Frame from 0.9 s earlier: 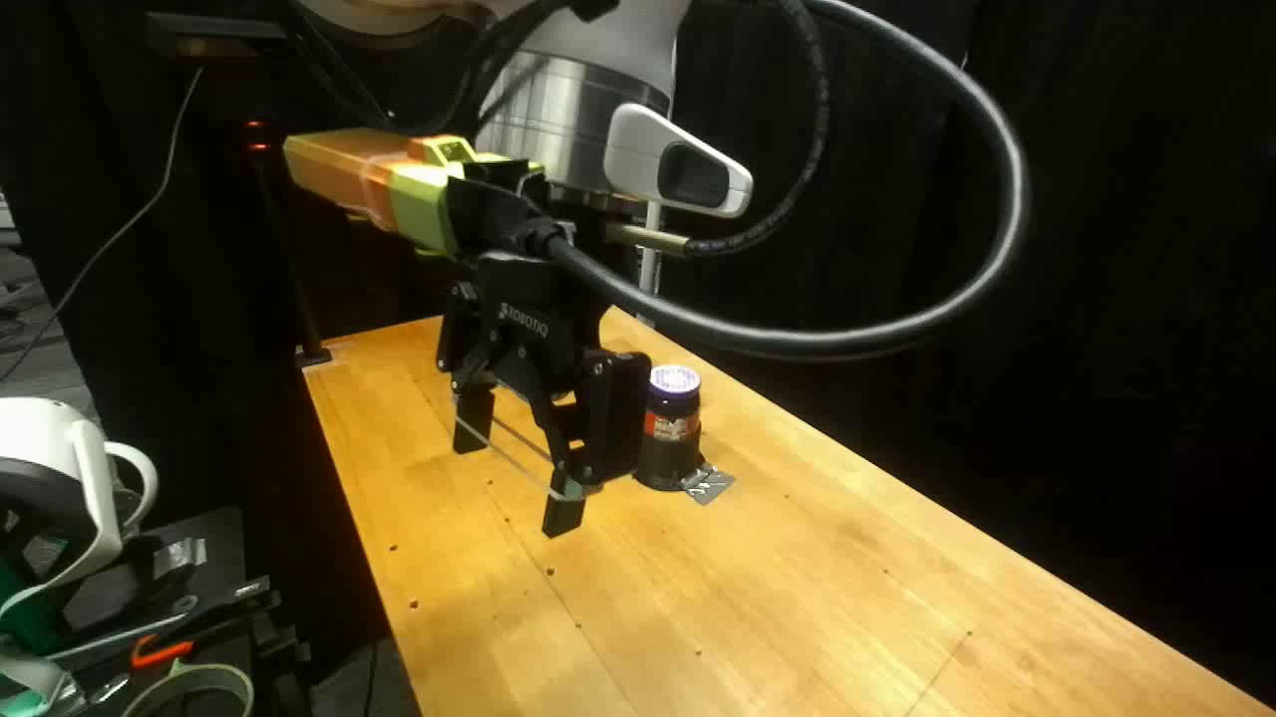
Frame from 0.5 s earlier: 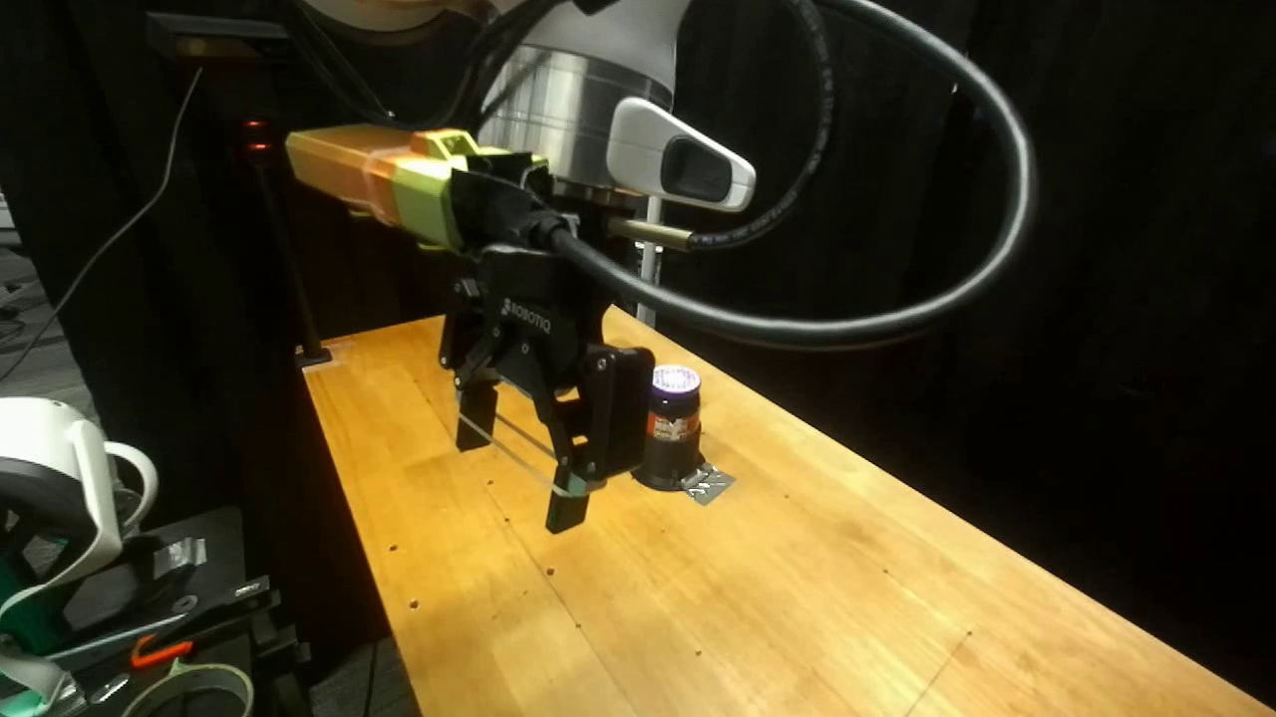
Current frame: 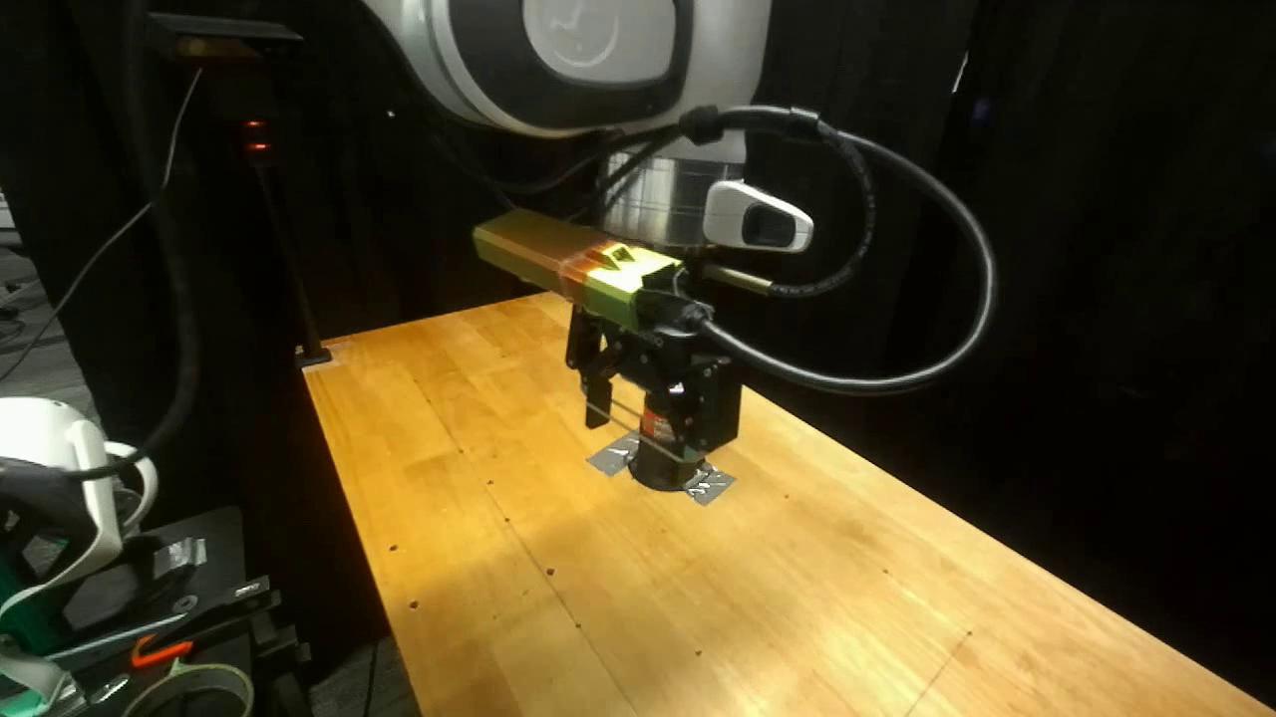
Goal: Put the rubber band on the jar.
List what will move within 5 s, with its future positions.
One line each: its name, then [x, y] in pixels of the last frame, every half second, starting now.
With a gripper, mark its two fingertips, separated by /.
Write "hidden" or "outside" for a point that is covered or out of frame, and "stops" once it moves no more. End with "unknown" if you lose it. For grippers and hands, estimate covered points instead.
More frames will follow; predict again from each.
tan rubber band: [638, 430] [689, 378] [710, 366] [695, 371] [680, 375] [667, 376] [655, 386] [636, 396] [632, 406] [645, 417] [651, 413]
gripper: [675, 485]/[596, 431] [719, 412]/[657, 375] [736, 399]/[679, 366] [729, 399]/[674, 365] [702, 404]/[650, 371] [691, 410]/[635, 379] [683, 418]/[625, 390] [653, 425]/[599, 401] [621, 430]/[579, 410] [632, 446]/[618, 437] [625, 430]/[620, 425]

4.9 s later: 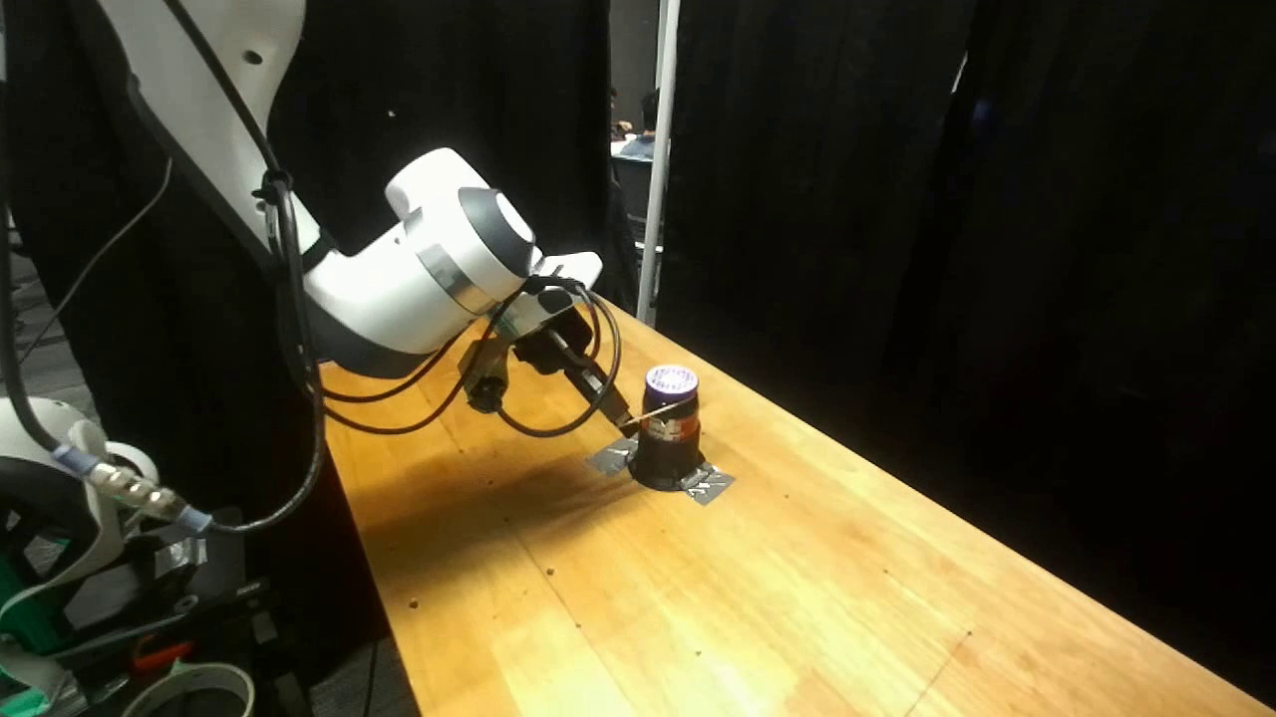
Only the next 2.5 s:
gripper: [631, 430]/[626, 425] [602, 401]/[599, 396] [579, 435]/[577, 431] [587, 433]/[586, 429] [577, 391]/[577, 387] [578, 387]/[578, 382]

